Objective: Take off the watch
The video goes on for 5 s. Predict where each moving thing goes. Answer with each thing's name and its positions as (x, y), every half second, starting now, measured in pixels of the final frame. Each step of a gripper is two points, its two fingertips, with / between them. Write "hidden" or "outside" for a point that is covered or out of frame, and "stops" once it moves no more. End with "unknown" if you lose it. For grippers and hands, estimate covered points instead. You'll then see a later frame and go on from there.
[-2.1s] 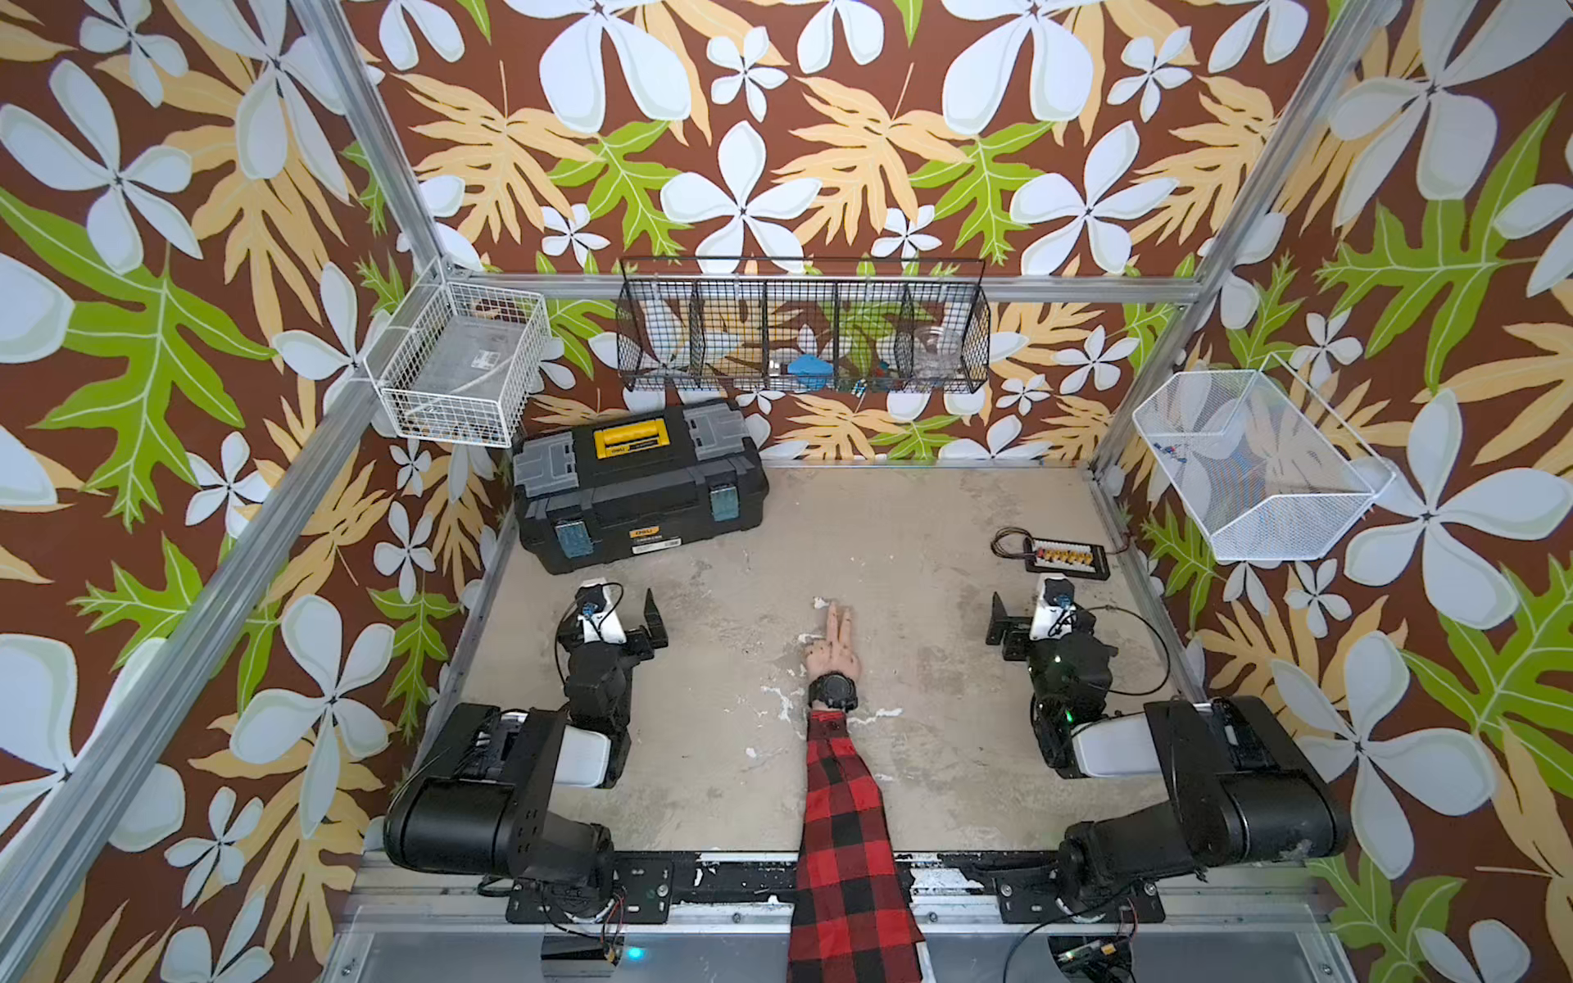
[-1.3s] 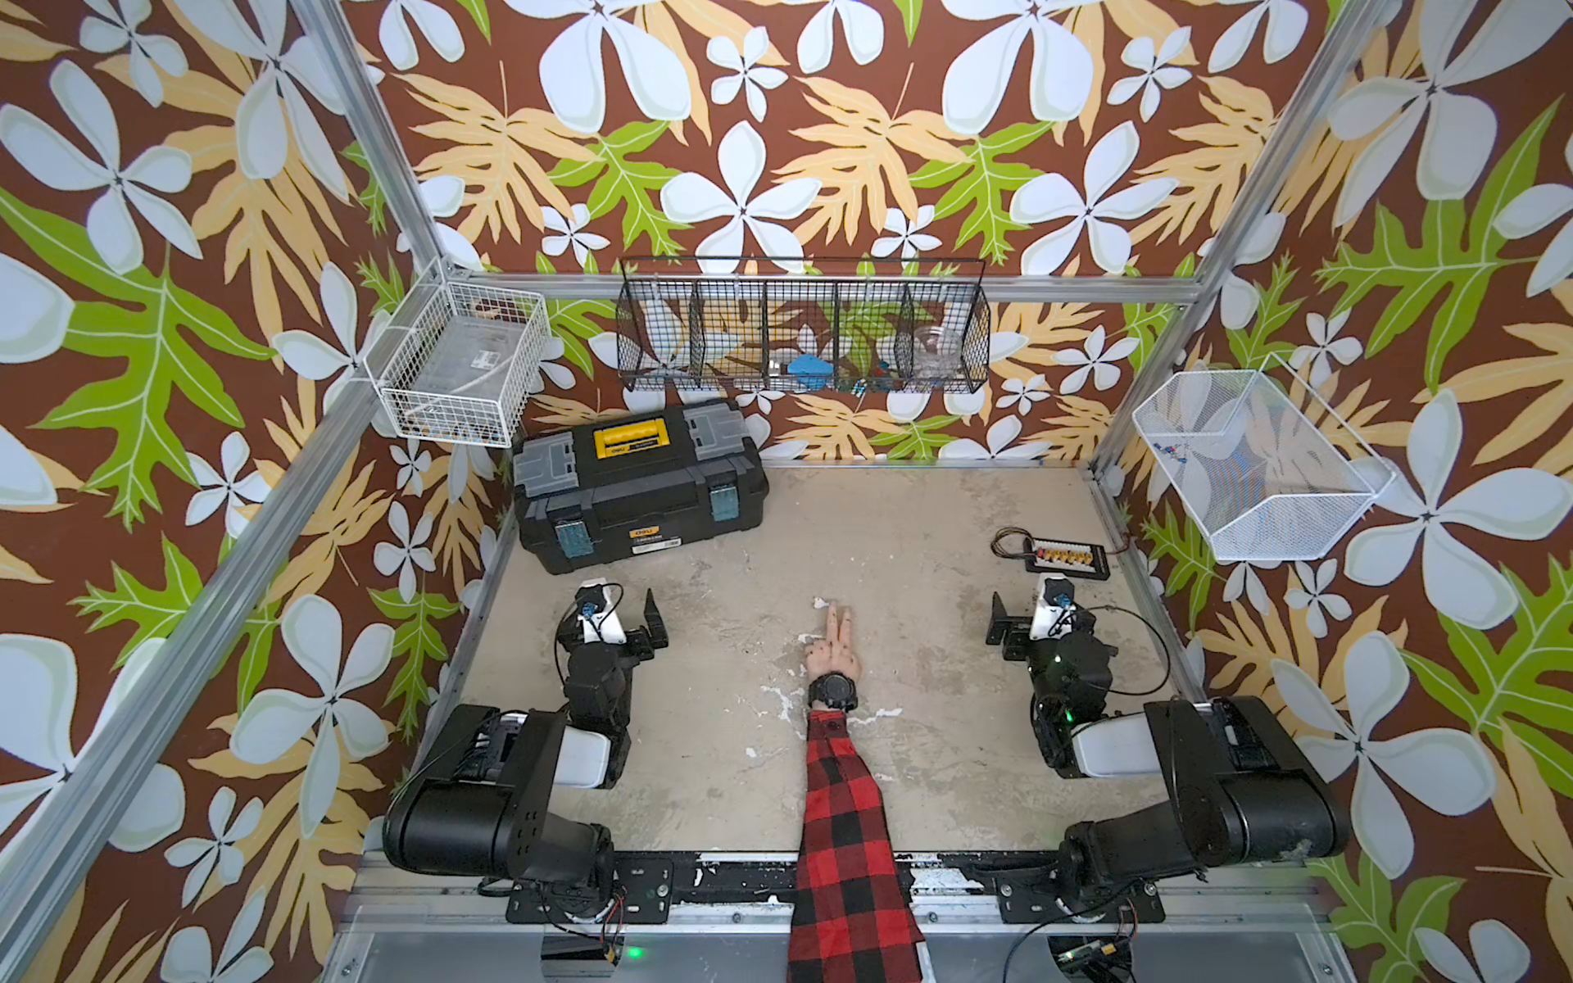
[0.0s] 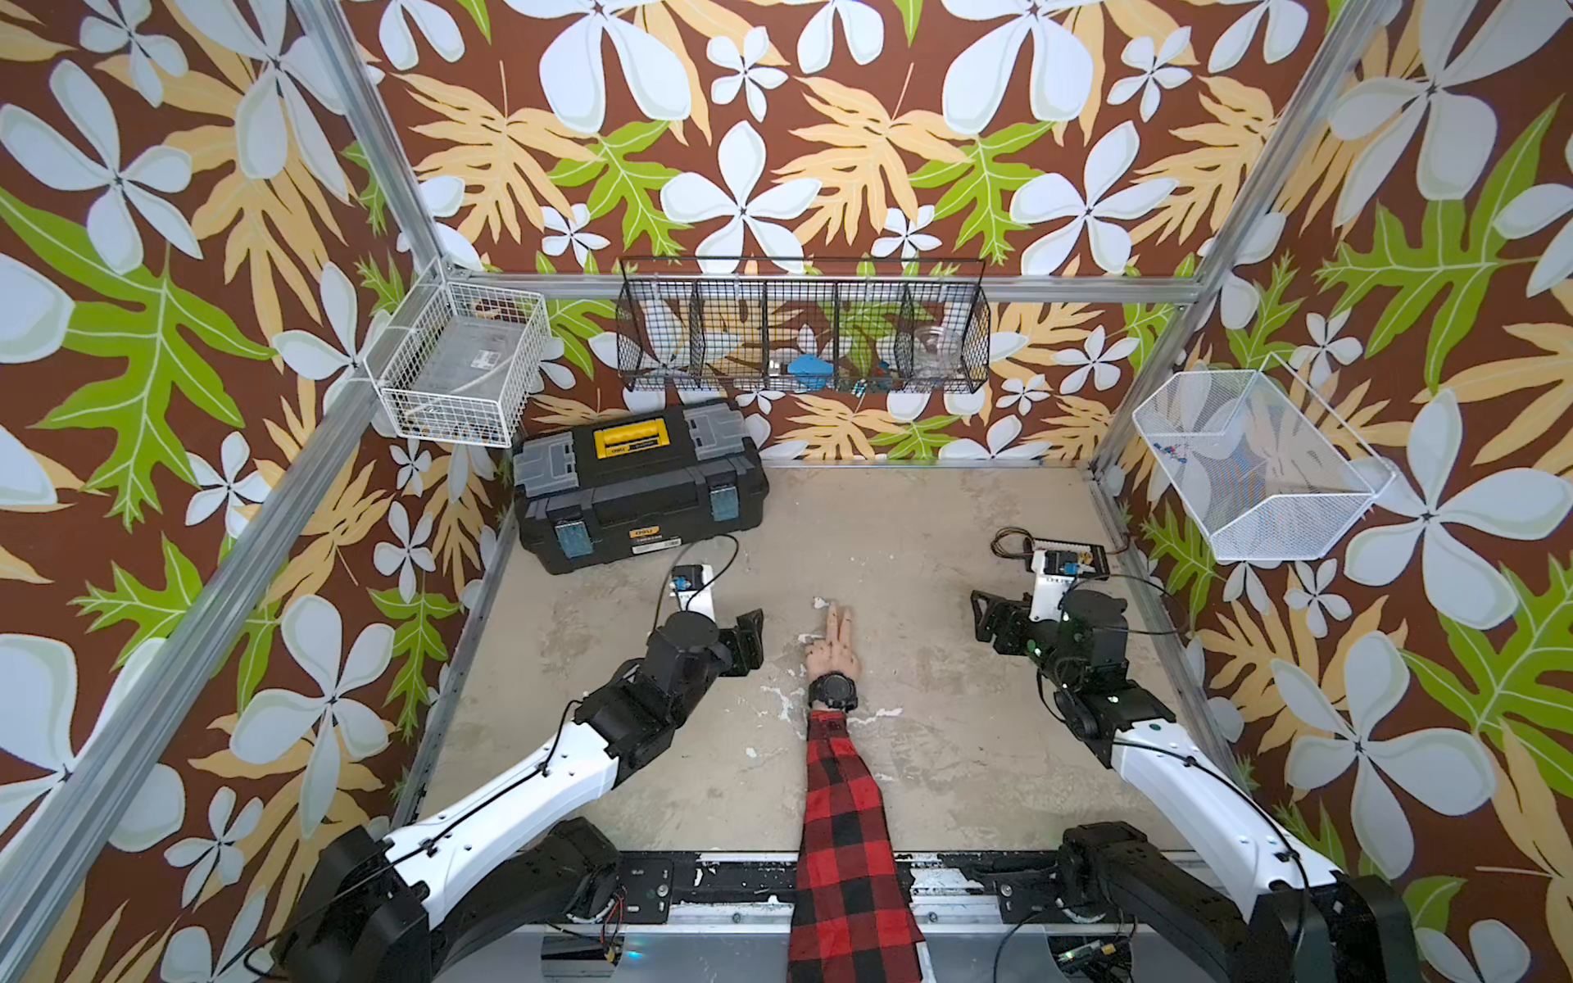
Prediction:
robot's left gripper: (713, 616)/(760, 613) (775, 659)/(829, 661) (805, 709)/(858, 705) (807, 721)/(864, 721) (808, 727)/(851, 729) (815, 733)/(844, 734) (825, 723)/(852, 724) (831, 718)/(857, 719) (829, 720)/(855, 721) (833, 721)/(857, 722) (819, 712)/(861, 713)
robot's right gripper: (974, 594)/(1022, 599) (958, 616)/(1000, 620) (955, 621)/(998, 625) (954, 622)/(999, 627) (960, 622)/(1008, 630) (923, 638)/(961, 644) (873, 654)/(897, 660) (843, 653)/(856, 661) stops

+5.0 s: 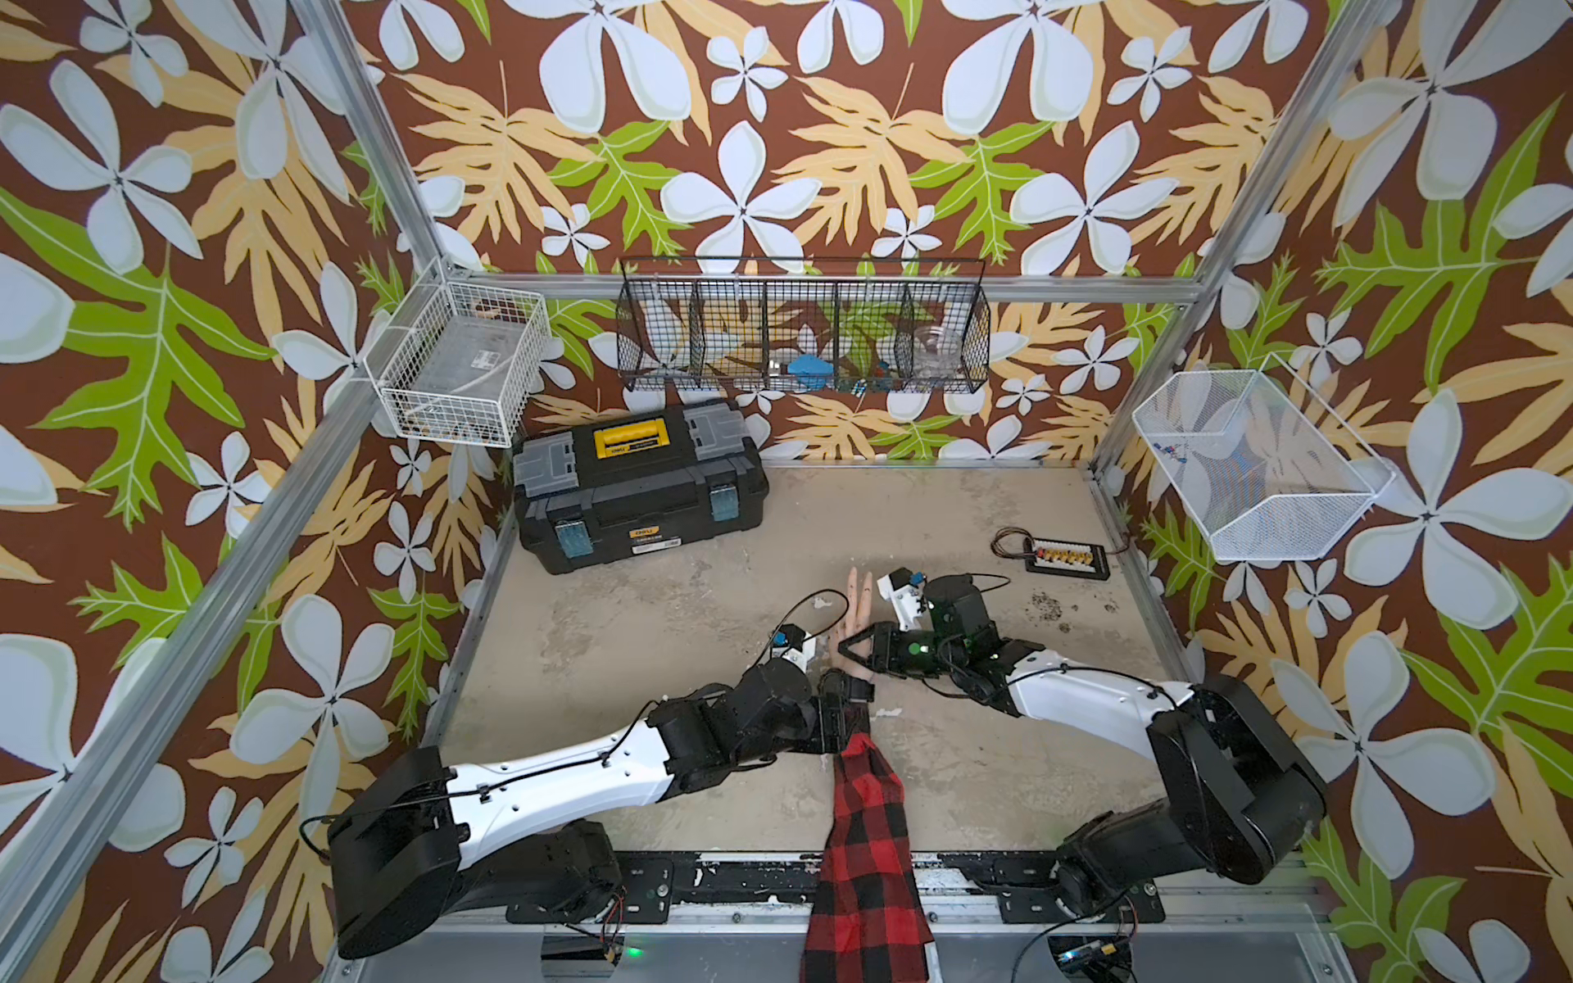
black wristwatch: (848, 688) (887, 695) (890, 693) (860, 696) (835, 698) (833, 698) (833, 698) (840, 698) stops
mannequin arm in red plaid sleeve: (865, 799) (902, 796) (903, 796) (882, 796) (865, 796) stops
robot's left gripper: (817, 711)/(859, 713) (782, 693)/(822, 689) (765, 698)/(806, 697) (746, 712)/(788, 712) (741, 721)/(783, 721) (755, 706)/(799, 703) (795, 676)/(839, 668) (818, 670)/(853, 661) (838, 661)/(855, 657) (835, 672)/(848, 669) (821, 671)/(855, 667)
robot's right gripper: (839, 647)/(850, 651) (878, 654)/(896, 655) (879, 654)/(897, 651) (844, 656)/(868, 650) (799, 668)/(835, 659) (815, 651)/(850, 650) (883, 641)/(917, 644) stops

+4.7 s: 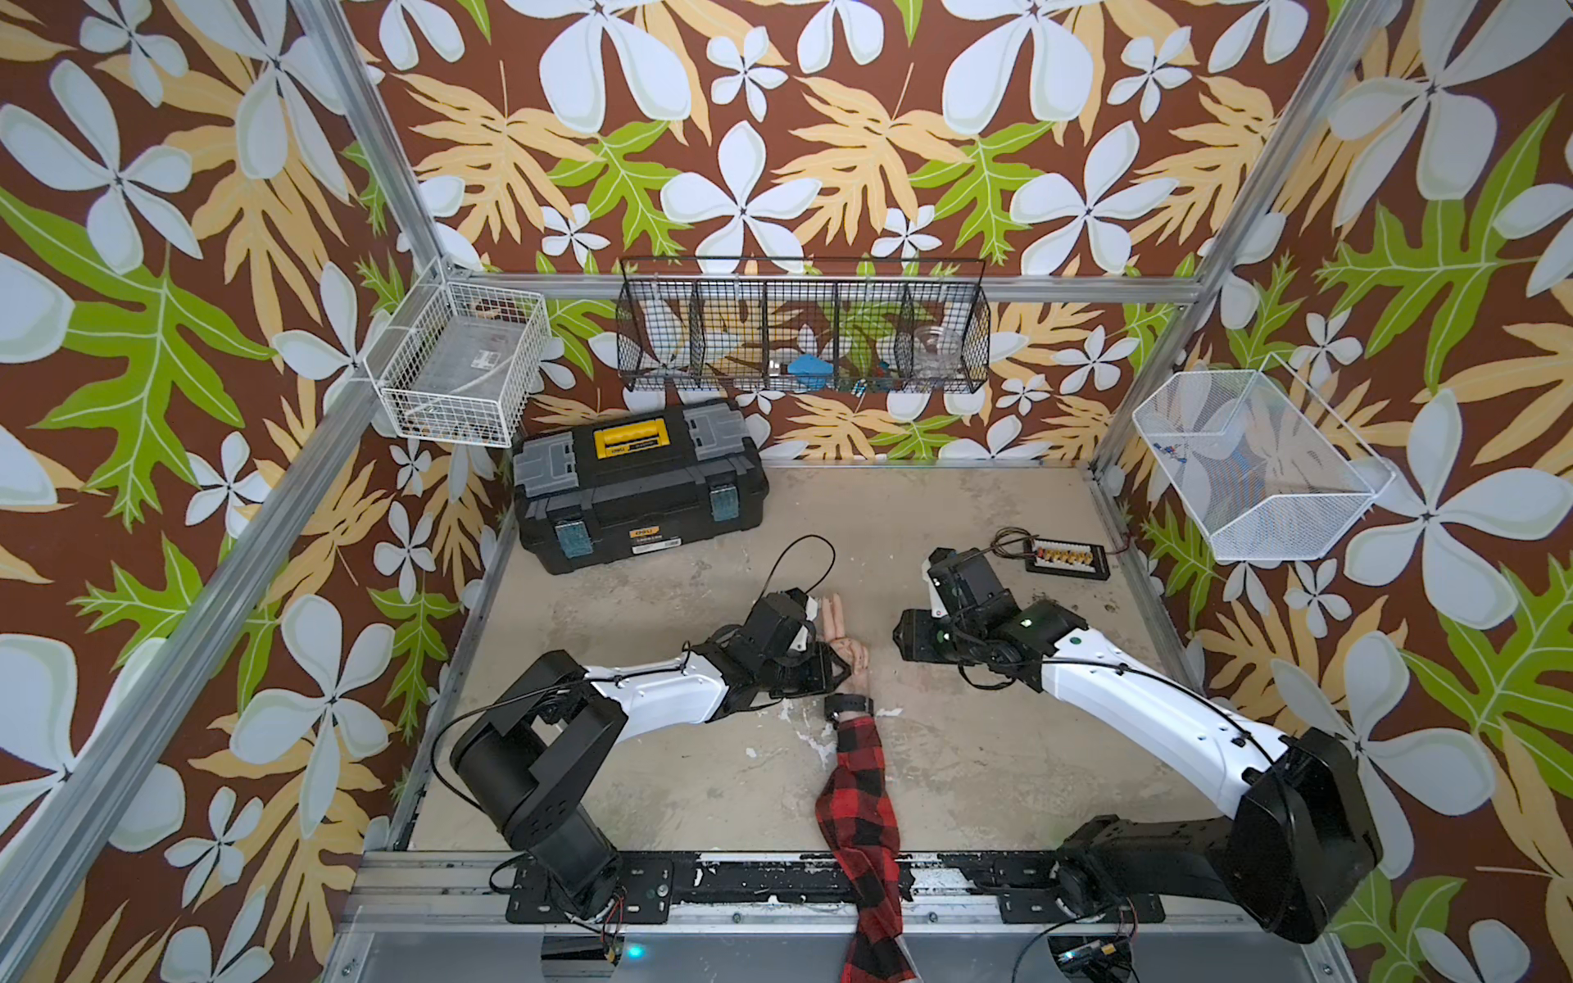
robot's left gripper: (832, 676)/(850, 673) (814, 661)/(851, 657) (801, 688)/(829, 681) (812, 698)/(833, 691) stops
robot's right gripper: (895, 636)/(927, 638) (889, 644)/(920, 645) (876, 659)/(904, 659) (865, 667)/(891, 665) (859, 670)/(884, 668) (856, 667)/(882, 665) (848, 670)/(875, 664) (852, 683)/(870, 656) (846, 699)/(849, 668) (839, 702)/(838, 683) (837, 696)/(837, 691)

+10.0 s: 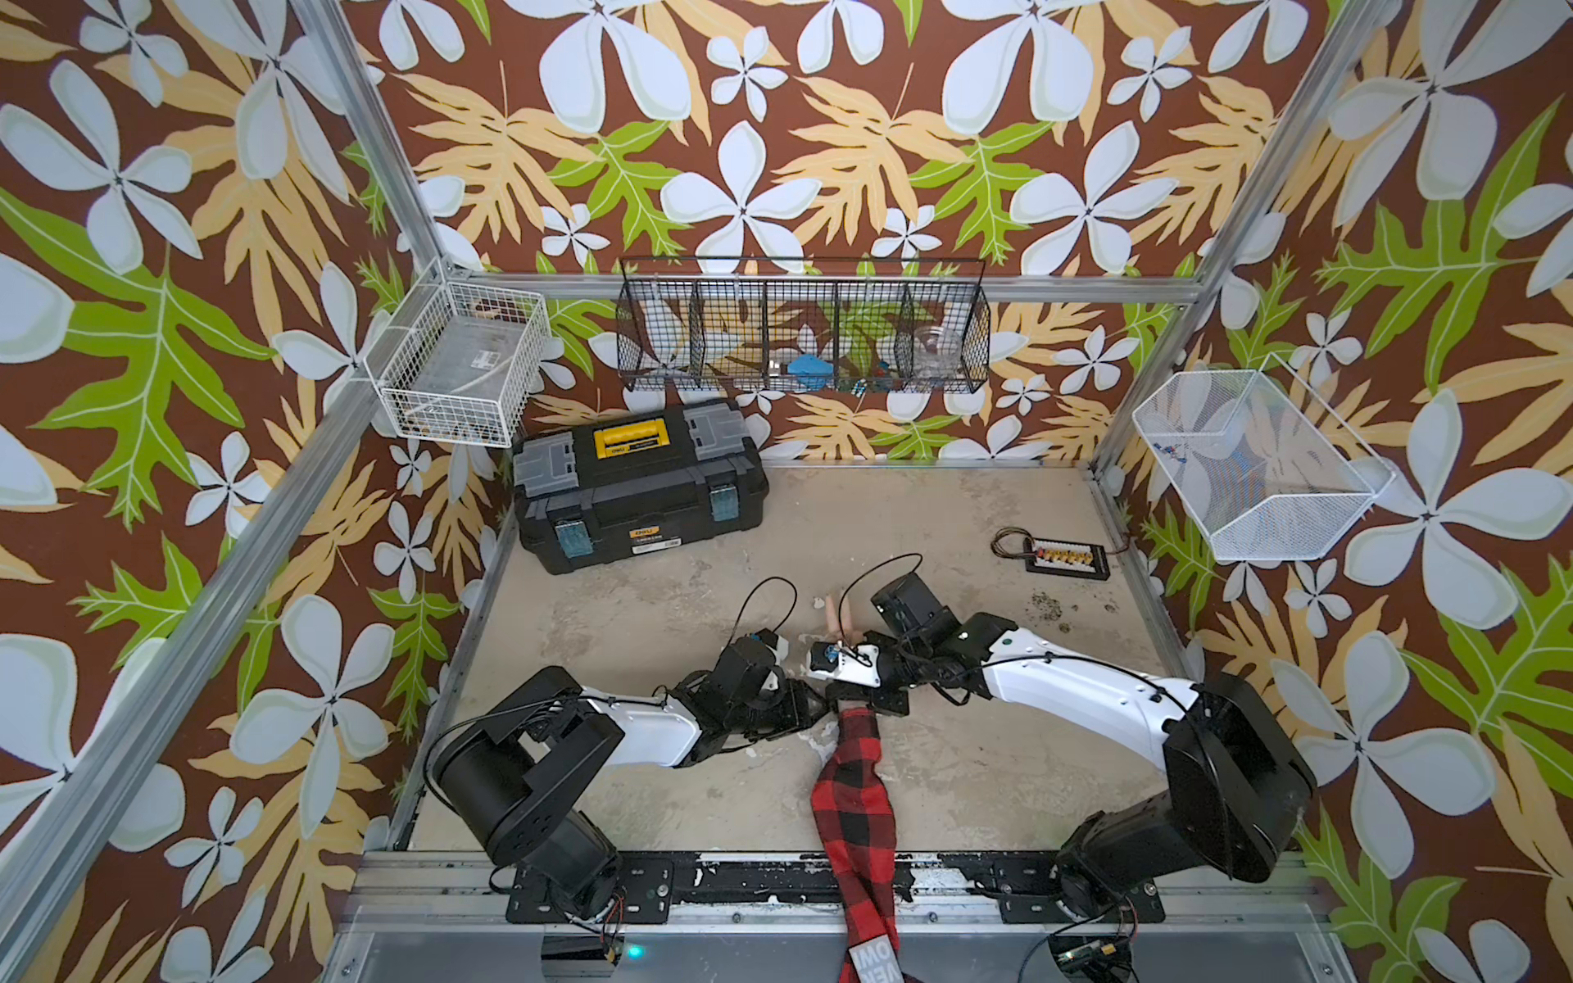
robot's left gripper: (809, 715)/(829, 708) (808, 697)/(829, 691) (816, 682)/(839, 676) (777, 678)/(801, 671) (749, 688)/(774, 680) (748, 686)/(774, 678) (751, 675)/(776, 668) (786, 666)/(807, 662) (805, 662)/(824, 657) (829, 668)/(845, 665) (863, 695)/(869, 694)
robot's right gripper: (839, 697)/(839, 684) (834, 687)/(837, 658) (855, 639)/(877, 618) (832, 685)/(875, 661) (805, 691)/(847, 663) (836, 677)/(860, 661) (853, 670)/(854, 669) (877, 666)/(879, 666) (866, 672)/(866, 672) (871, 674)/(872, 674) (878, 673)/(879, 673)

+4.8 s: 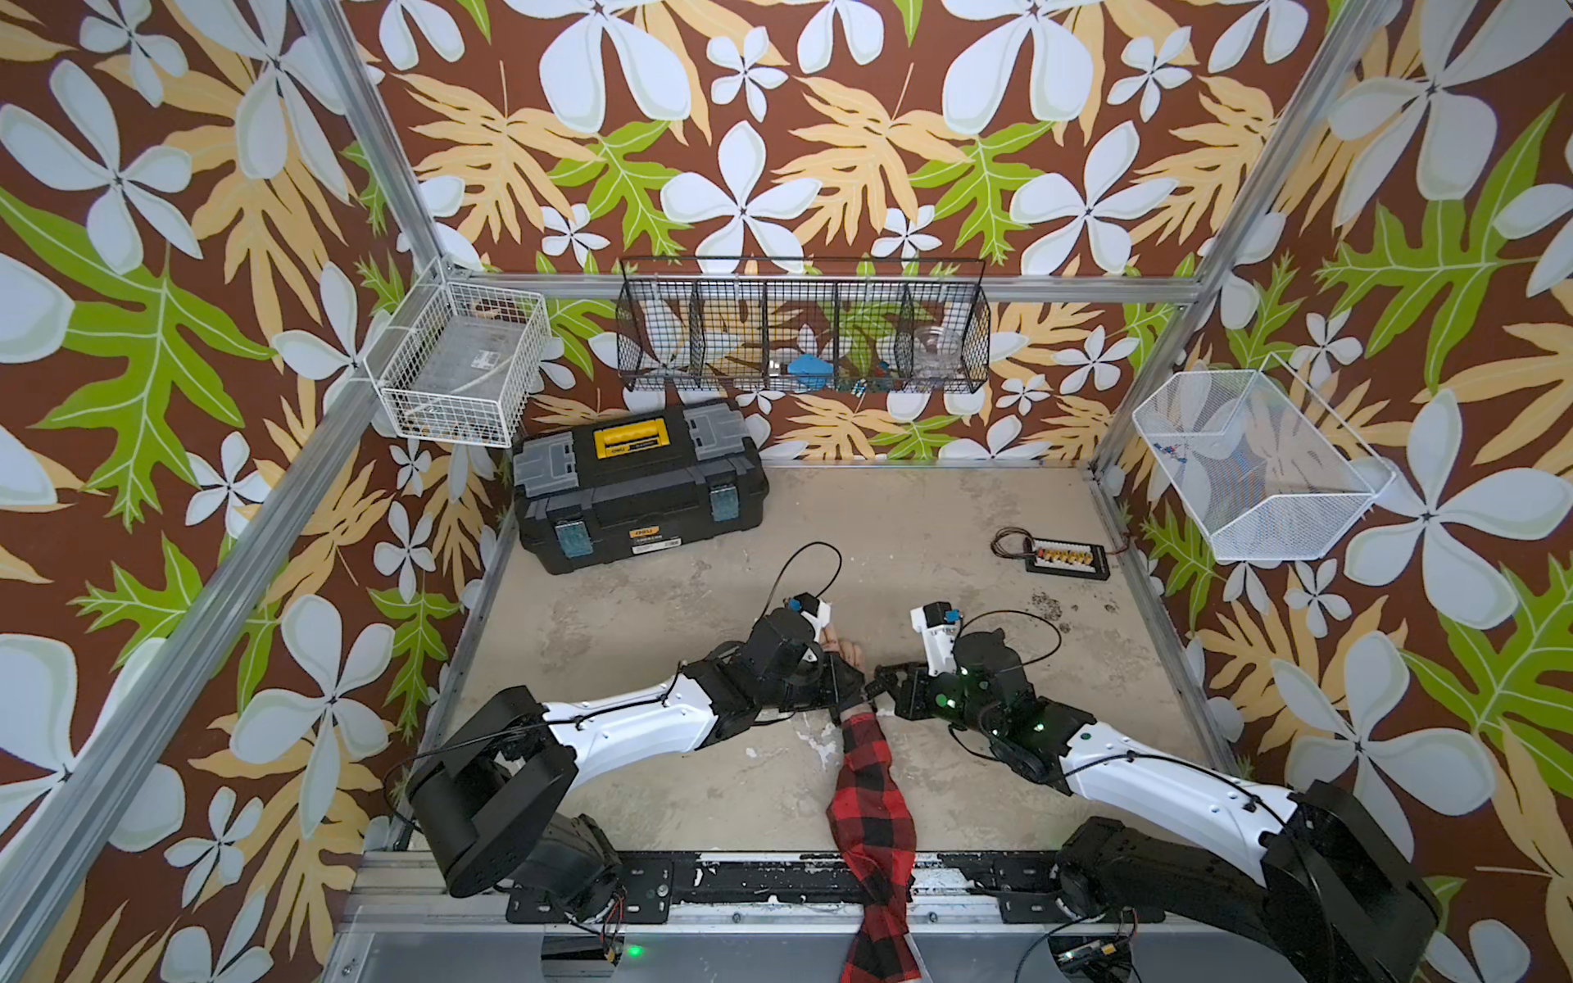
robot's left gripper: (856, 681)/(864, 680) (854, 707)/(858, 706) (850, 709)/(854, 709) (848, 713)/(852, 712) (858, 686)/(868, 685) (859, 692)/(868, 691) (857, 697)/(859, 697) (859, 697)/(860, 696) (848, 697)/(851, 696) (848, 689)/(866, 687) (850, 691)/(868, 690)

